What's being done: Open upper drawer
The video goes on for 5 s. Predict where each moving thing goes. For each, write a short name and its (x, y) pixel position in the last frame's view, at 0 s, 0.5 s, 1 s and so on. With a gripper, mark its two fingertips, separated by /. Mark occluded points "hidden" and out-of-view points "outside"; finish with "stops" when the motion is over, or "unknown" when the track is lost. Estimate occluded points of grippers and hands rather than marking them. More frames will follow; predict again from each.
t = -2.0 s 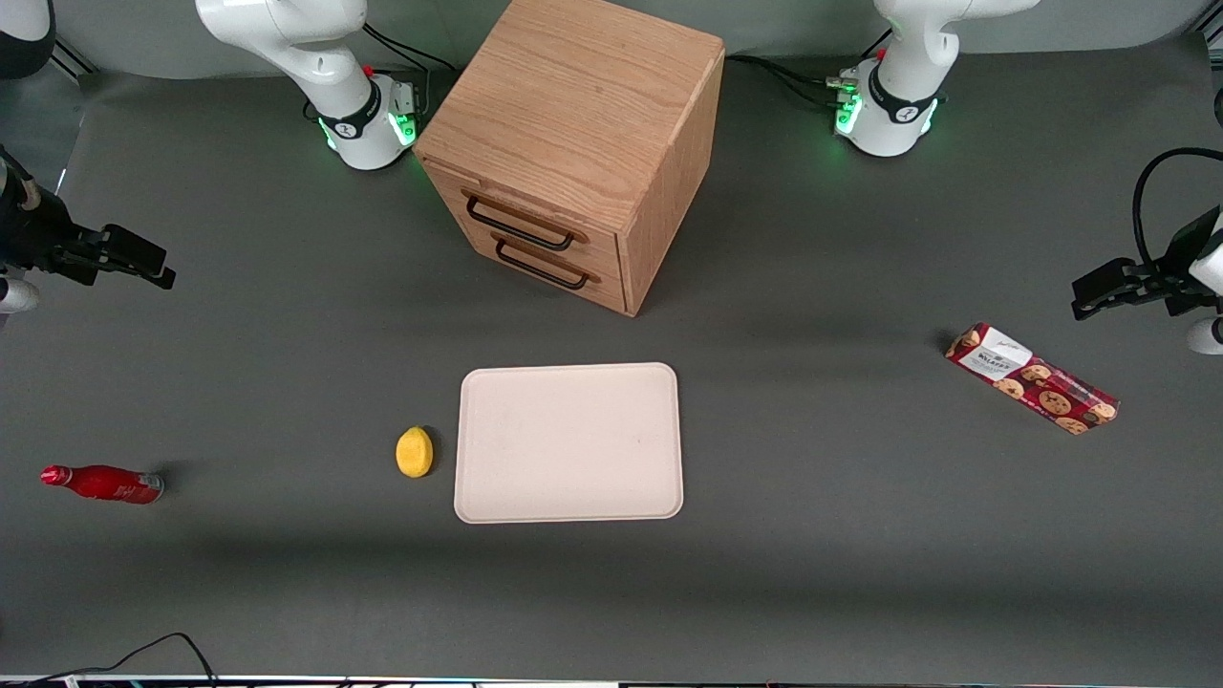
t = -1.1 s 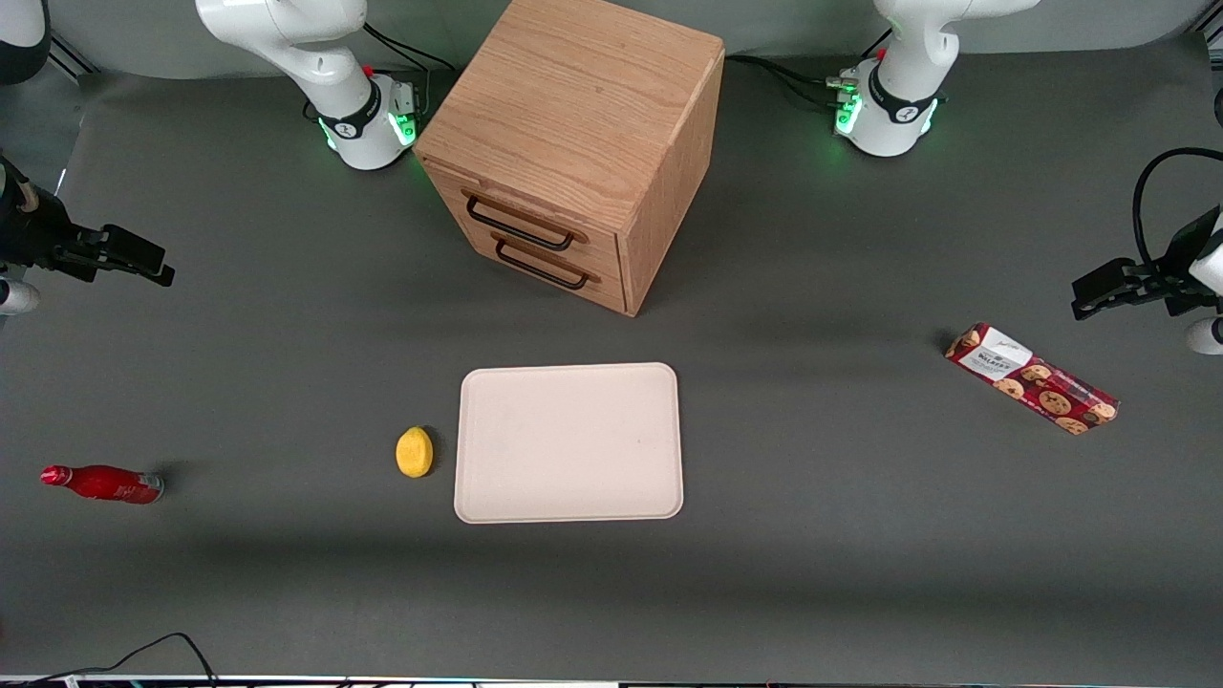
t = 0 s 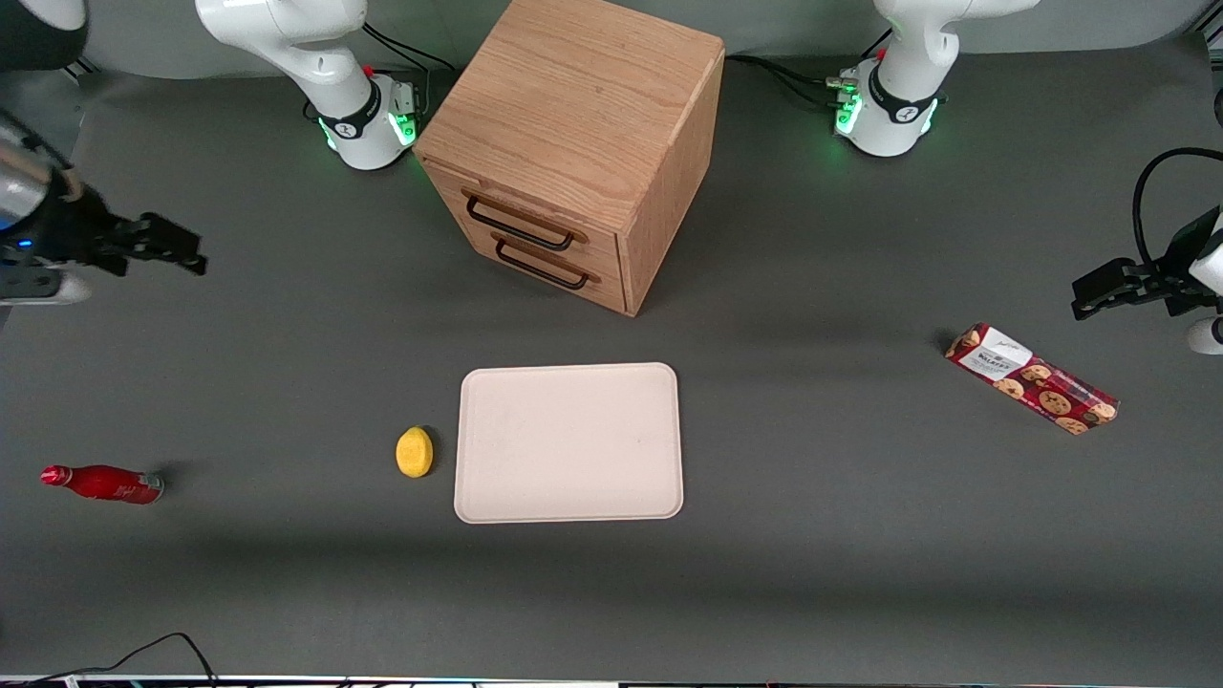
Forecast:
gripper: (132, 269)/(205, 267) (273, 240)/(344, 219) (357, 223)/(422, 192) (410, 222)/(467, 188) (437, 243)/(490, 211) (471, 260)/(521, 222) (475, 272)/(516, 227) (479, 270)/(516, 224) stops

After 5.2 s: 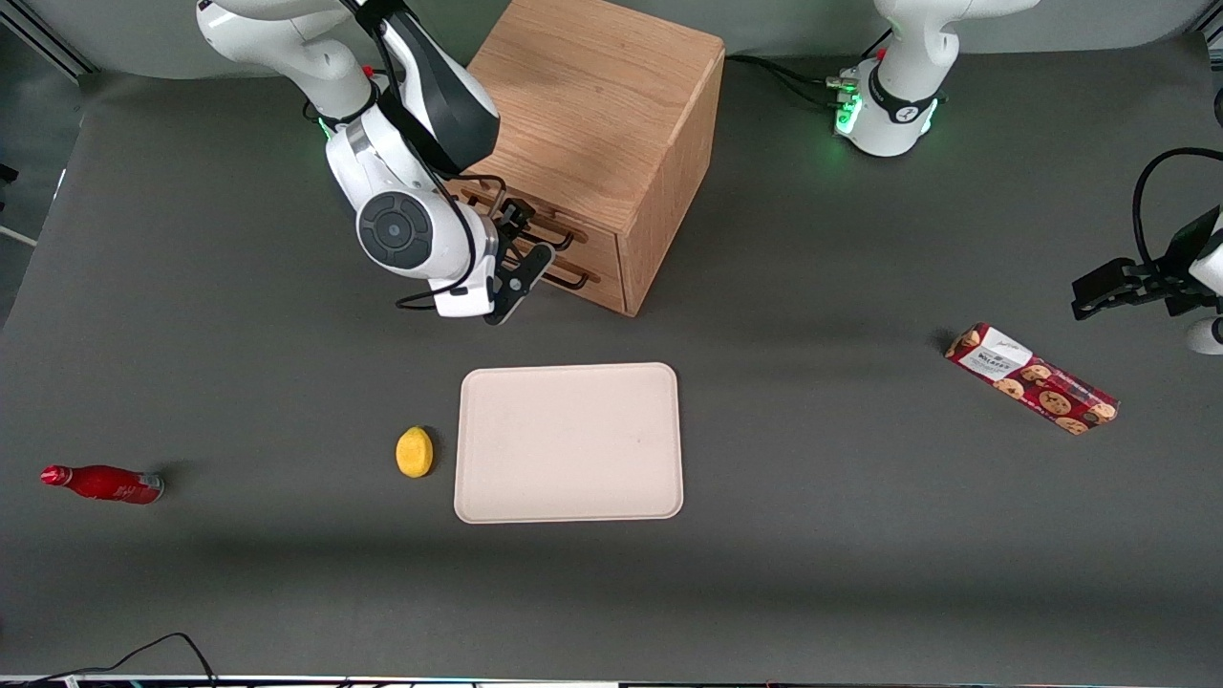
wooden upper drawer with black handle: (568, 143) (566, 147) (562, 154) (558, 162) (549, 176) (543, 188) (536, 200) (531, 210) (525, 219) (520, 229) (514, 239)
gripper: (488, 272)/(523, 227) (490, 276)/(525, 231) (486, 283)/(521, 239) (476, 295)/(512, 250) (465, 309)/(500, 263) (456, 327)/(491, 280) (446, 339)/(481, 292) (440, 346)/(475, 299) (431, 358)/(467, 310) (420, 369)/(455, 321) (408, 378)/(445, 330)

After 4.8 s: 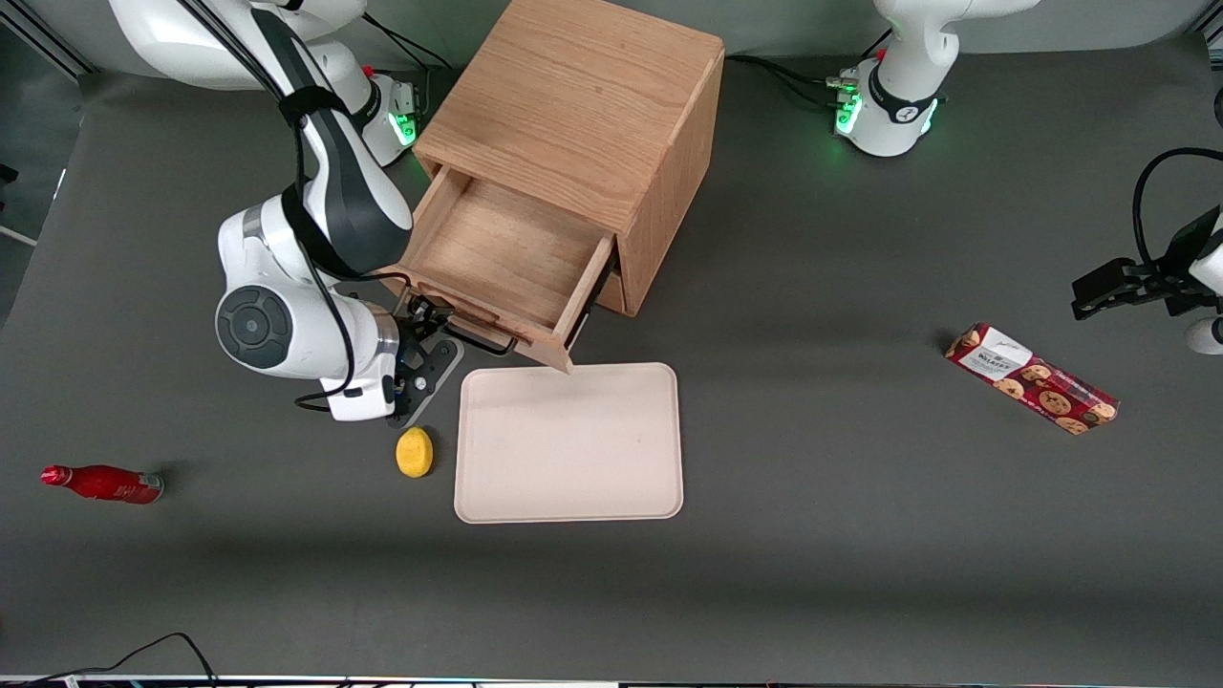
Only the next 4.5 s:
wooden upper drawer with black handle: (516, 235) (512, 243) (509, 248) (504, 257) (498, 268) (493, 278) stops
gripper: (413, 375)/(449, 327) (408, 382)/(445, 334) (413, 390)/(449, 342) (416, 405)/(452, 357) (409, 417)/(445, 368) (400, 429)/(436, 379) (399, 431)/(436, 379) (358, 421)/(402, 363) (217, 331)/(287, 291) (132, 302)/(204, 289)

